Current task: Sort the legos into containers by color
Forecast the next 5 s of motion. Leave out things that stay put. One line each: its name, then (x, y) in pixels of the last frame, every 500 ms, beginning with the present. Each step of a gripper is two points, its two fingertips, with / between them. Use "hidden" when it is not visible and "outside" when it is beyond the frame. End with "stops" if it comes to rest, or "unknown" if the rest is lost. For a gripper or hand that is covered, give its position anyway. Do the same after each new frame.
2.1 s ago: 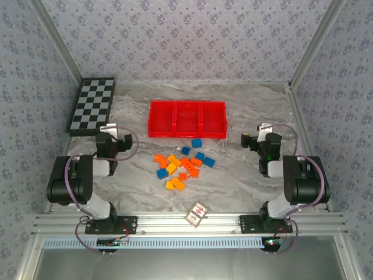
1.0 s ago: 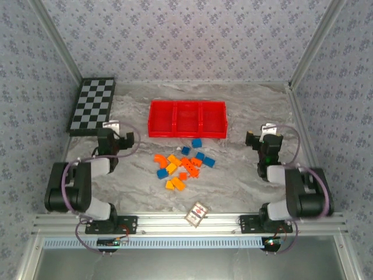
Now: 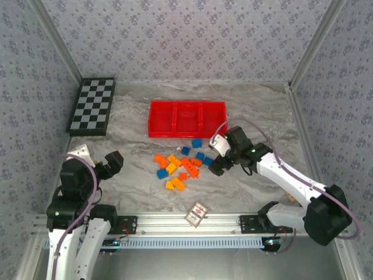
blue rectangular lego brick: (209, 162) (209, 162) (209, 162) (209, 162) (208, 157) (208, 148) hidden hidden (213, 126) stops
robot's left gripper: (97, 163)/(117, 153) (99, 164)/(118, 156) (97, 165)/(116, 157) (97, 165)/(116, 157) (98, 165)/(117, 156) (105, 164)/(122, 155) (105, 165)/(122, 154) (101, 163)/(120, 154) (104, 162)/(123, 155) stops
robot's right gripper: (212, 165)/(225, 150) (209, 169)/(220, 153) (208, 168)/(218, 153) (208, 167)/(214, 154) (211, 163)/(213, 158) (212, 135)/(216, 131) (211, 113)/(215, 112) (210, 118)/(216, 117) (208, 116)/(216, 116) (207, 131)/(223, 132) (196, 149)/(216, 155)

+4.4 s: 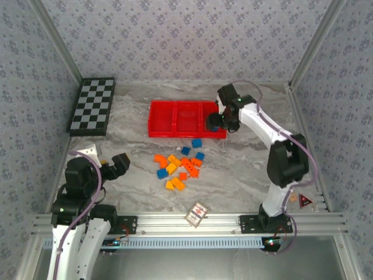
blue square lego brick: (200, 156) hidden hidden hidden hidden hidden hidden (212, 115) (213, 114) (210, 114) (207, 115)
robot's right gripper: (210, 127)/(224, 128) (196, 148)/(216, 153) (195, 151)/(212, 157) (196, 152)/(206, 155) (198, 155)/(204, 156) (198, 139)/(204, 140) (213, 105)/(219, 106) (209, 113)/(214, 113) stops

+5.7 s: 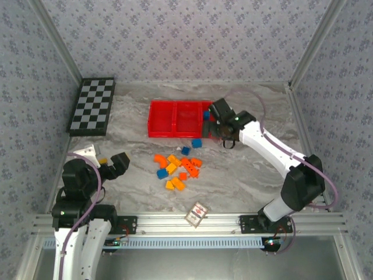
blue square lego brick: (196, 143) hidden hidden hidden (196, 143) (196, 143) (197, 143) hidden hidden (217, 117) (217, 117)
robot's left gripper: (106, 160)/(125, 154) (107, 160)/(125, 154) (108, 160)/(126, 154) (108, 160)/(126, 154) (114, 159)/(131, 155) (133, 163)/(149, 162) (133, 163)/(149, 163) (133, 163)/(149, 163) (137, 164)/(153, 166) stops
robot's right gripper: (208, 132)/(230, 134) (200, 152)/(220, 155) (189, 147)/(208, 148) (190, 145)/(205, 145) (193, 145)/(205, 144) (193, 144)/(203, 144) (194, 143)/(202, 143) (190, 139)/(197, 139) (209, 113)/(215, 113) (207, 110)/(212, 110) (208, 115)/(218, 115)

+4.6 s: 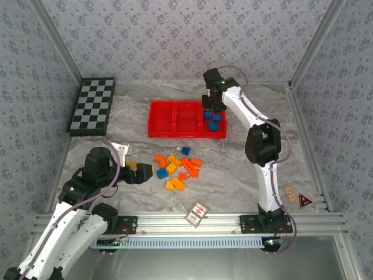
robot's right gripper: (208, 110)/(213, 110) (208, 119)/(219, 118) (196, 146)/(209, 140) (195, 168)/(206, 153) (196, 168)/(207, 153) (197, 167)/(206, 156) (197, 163)/(201, 158) (198, 162)/(200, 159) (187, 137)/(189, 134) (187, 119)/(189, 118) (182, 119)/(192, 116)

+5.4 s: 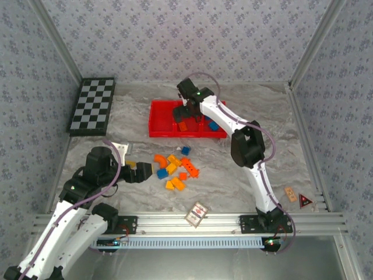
robot's right gripper: (179, 118)/(197, 112) (181, 114)/(201, 109) (185, 125)/(207, 120) (179, 148)/(201, 146) (178, 153)/(196, 153) (181, 152)/(195, 154) (180, 152)/(191, 154) (182, 149)/(190, 150) (184, 149)/(190, 150) (185, 142)/(191, 143) (209, 112)/(215, 113)

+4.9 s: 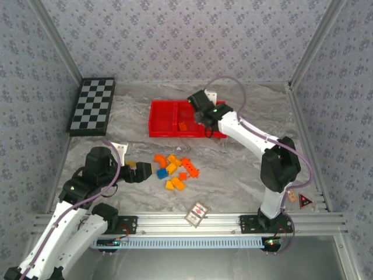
long orange lego piece: (189, 167) (189, 167) (189, 167) (189, 167) (189, 167) (189, 167) (189, 167) (190, 167) (191, 167) (190, 157) (188, 145)
robot's right gripper: (203, 115)/(209, 115) (211, 114)/(216, 114) (209, 116)/(218, 116) (208, 122)/(223, 121) (195, 151)/(211, 146) (187, 174)/(199, 165) (185, 173)/(196, 165) (186, 171)/(196, 165) (188, 169)/(195, 164) (191, 165)/(196, 162) (187, 136)/(193, 135)

